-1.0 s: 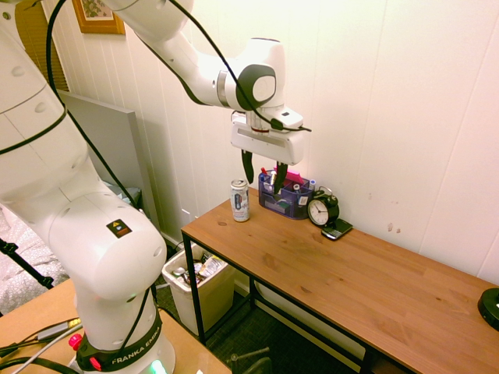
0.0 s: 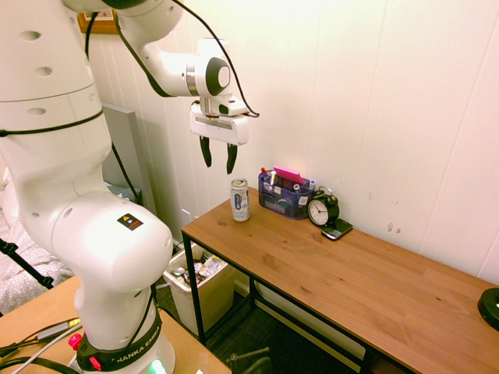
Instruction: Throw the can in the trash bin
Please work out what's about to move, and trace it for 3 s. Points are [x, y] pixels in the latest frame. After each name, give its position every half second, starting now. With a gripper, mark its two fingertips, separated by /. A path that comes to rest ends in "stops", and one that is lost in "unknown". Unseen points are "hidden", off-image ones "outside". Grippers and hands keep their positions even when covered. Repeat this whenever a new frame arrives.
silver drink can: [240, 200] [240, 200] [240, 200] [240, 200] [239, 196] [229, 174] [186, 143]
gripper: [230, 174]/[211, 167] [233, 195]/[216, 190] [243, 199]/[227, 193] [248, 198]/[233, 192] [246, 196]/[237, 192] [237, 173]/[230, 170] [192, 141]/[185, 140]

